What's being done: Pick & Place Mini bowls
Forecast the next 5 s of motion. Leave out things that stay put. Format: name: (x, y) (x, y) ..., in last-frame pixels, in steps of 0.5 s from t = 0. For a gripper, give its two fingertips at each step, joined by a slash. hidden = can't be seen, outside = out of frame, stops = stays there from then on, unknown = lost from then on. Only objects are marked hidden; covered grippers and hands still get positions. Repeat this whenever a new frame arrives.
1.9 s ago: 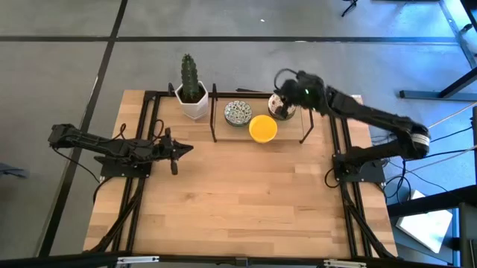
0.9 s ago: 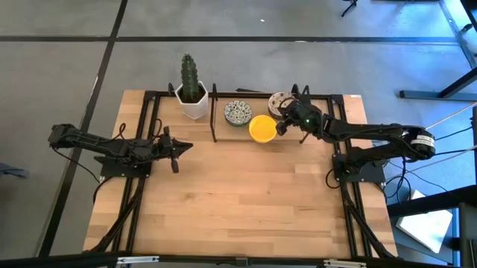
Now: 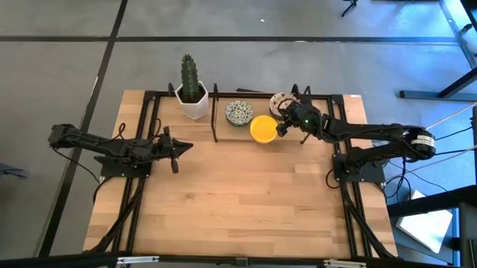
robot's left gripper: (193, 145)/(193, 145) (193, 145)/(194, 145) (193, 145)/(194, 145) (193, 145)/(194, 146) (194, 146)/(194, 146) (194, 146)/(194, 146) (194, 145)/(194, 145) (194, 144)/(194, 144) (187, 126)/(187, 126) (182, 129)/(182, 129) (188, 141)/(188, 141)
robot's right gripper: (279, 109)/(279, 109) (284, 104)/(284, 104) (283, 113)/(283, 113) (282, 108)/(282, 108) (294, 104)/(295, 104) (294, 107)/(294, 107) (281, 103)/(281, 103) (312, 139)/(312, 139) (314, 143)/(314, 143) (307, 149)/(307, 148) (302, 152)/(302, 152)

